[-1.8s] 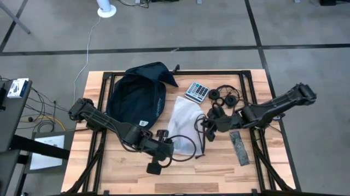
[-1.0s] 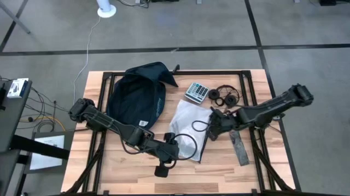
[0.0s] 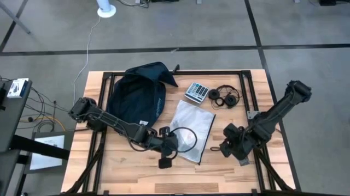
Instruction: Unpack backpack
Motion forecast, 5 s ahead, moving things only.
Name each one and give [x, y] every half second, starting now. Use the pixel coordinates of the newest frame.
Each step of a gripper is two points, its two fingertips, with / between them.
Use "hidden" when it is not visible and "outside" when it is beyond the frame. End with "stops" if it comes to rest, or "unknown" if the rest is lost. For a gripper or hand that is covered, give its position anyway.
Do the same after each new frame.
white mesh zipper pouch: [189, 131] [189, 131] [189, 131] [189, 131] [189, 131] [189, 131] [189, 131] [189, 131] [189, 131] [184, 129] [176, 127]
flat dark gray packet: [239, 148] [239, 148] [239, 148] hidden hidden hidden [215, 149] [214, 148] [212, 147] [195, 143] [182, 139]
robot's left gripper: [176, 150]/[176, 150] [177, 140]/[177, 140] [179, 139]/[179, 139] [178, 141]/[178, 141] [178, 141]/[178, 141] [179, 141]/[179, 141] [182, 144]/[182, 144] [179, 146]/[179, 146] [179, 146]/[179, 146] [179, 148]/[179, 148] [178, 150]/[178, 150]
robot's right gripper: [220, 145]/[225, 140] [233, 146]/[240, 142] [236, 150]/[244, 147] [236, 153]/[245, 151] [241, 152]/[243, 152] [232, 155]/[232, 155] [220, 151]/[220, 151] [223, 150]/[223, 150] [219, 149]/[219, 149] [195, 142]/[195, 142] [180, 138]/[181, 137]

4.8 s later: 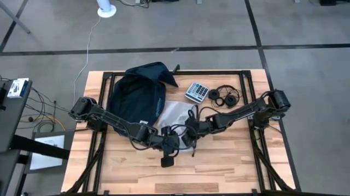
silver calculator: [197, 93] [197, 93] [197, 93] [197, 93] [197, 93] [197, 91] [198, 89] [179, 98] [152, 103] [141, 100] [148, 97]
robot's left gripper: [178, 149]/[178, 149] [178, 150]/[178, 150] [178, 150]/[178, 150] [178, 148]/[178, 148] [174, 147]/[174, 147] [166, 145]/[166, 145] [166, 145]/[166, 145] [162, 142]/[162, 142] [145, 159]/[145, 159] stops
robot's right gripper: [184, 137]/[184, 137] [179, 142]/[182, 139] [193, 143]/[196, 139] [201, 131]/[204, 127] [194, 102]/[197, 97] [192, 102]/[196, 95] [193, 96]/[194, 95] [186, 99]/[186, 99] [159, 109]/[159, 109] [141, 103]/[142, 102] [150, 106]/[151, 101]

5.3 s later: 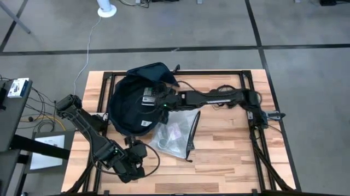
black wired headphones: [224, 96] [224, 96] [224, 96] [224, 96] [224, 96] [224, 96] [224, 96] [223, 96] [223, 95] [221, 94] [210, 96]
robot's left gripper: [146, 156]/[146, 156] [149, 151]/[149, 151] [152, 153]/[152, 153] [155, 156]/[155, 156] stops
robot's right gripper: [156, 109]/[159, 102] [192, 122]/[194, 115] [212, 121]/[215, 115] [218, 107]/[227, 102] [211, 106]/[220, 101] [212, 105]/[214, 104] [215, 91]/[215, 91] [216, 90]/[220, 89] [209, 93]/[217, 91] [208, 94]/[215, 93] [201, 103]/[201, 103]

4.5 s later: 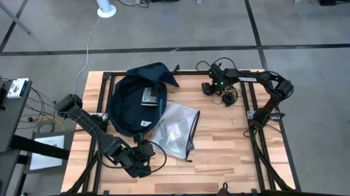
flat dark gray packet: [181, 139] [177, 137] [174, 135] stops
black wired headphones: [221, 94] [210, 96] [198, 98] [187, 101] [176, 104] [173, 107] stops
robot's left gripper: [156, 154]/[156, 154] [156, 154]/[156, 154] [157, 154]/[157, 154] [154, 157]/[154, 157] [140, 159]/[140, 159] [143, 163]/[143, 163] [149, 161]/[149, 161] [151, 158]/[151, 158] stops
robot's right gripper: [208, 94]/[215, 93] [201, 103]/[201, 103] [185, 99]/[185, 99] [178, 89]/[178, 89] [156, 95]/[156, 95] [138, 98]/[139, 97] [140, 101]/[144, 98] [152, 103]/[157, 100] [180, 114]/[184, 107] [189, 117]/[191, 110] [191, 121]/[192, 117]

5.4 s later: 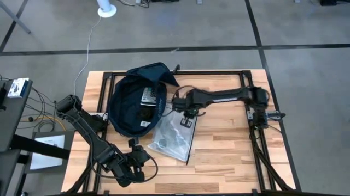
black wired headphones: [173, 108] [151, 111] [145, 112] [142, 113] [138, 115] stops
robot's left gripper: [150, 158]/[150, 158] [149, 161]/[149, 161] [150, 165]/[150, 165] [151, 164]/[151, 164] [153, 161]/[153, 161] [154, 158]/[154, 158] [157, 153]/[157, 153] [158, 154]/[158, 154] [158, 154]/[158, 154] [158, 154]/[158, 154] [158, 157]/[158, 157]
robot's right gripper: [189, 115]/[189, 114] [149, 111]/[149, 111] [138, 107]/[138, 106] [141, 105]/[143, 101] [169, 103]/[170, 98] [203, 130]/[202, 125] [202, 124]/[200, 120] [193, 112]/[192, 109] [195, 112]/[195, 108] [204, 129]/[204, 125] [209, 144]/[209, 140]

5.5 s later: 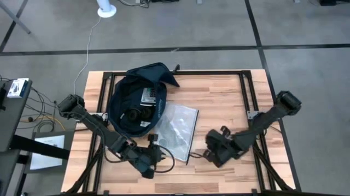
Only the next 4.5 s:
white mesh zipper pouch: [175, 132] [175, 132] [175, 132] [175, 132] [177, 134] [179, 137] [181, 140] [184, 138] [185, 137] [185, 135]
robot's left gripper: [165, 156]/[165, 158] [181, 163]/[180, 171] [187, 159]/[186, 165] [187, 155]/[186, 161] [187, 150]/[187, 156] [188, 158]/[188, 158] [185, 153]/[185, 153] [187, 148]/[187, 148] [189, 141]/[189, 141] [189, 141]/[189, 141]
robot's right gripper: [206, 143]/[208, 140] [210, 142]/[211, 139] [211, 141]/[212, 138] [212, 143]/[213, 139] [212, 143]/[213, 140] [212, 142]/[213, 139] [208, 146]/[209, 143] [199, 153]/[199, 149] [190, 149]/[191, 143] [189, 147]/[189, 147]

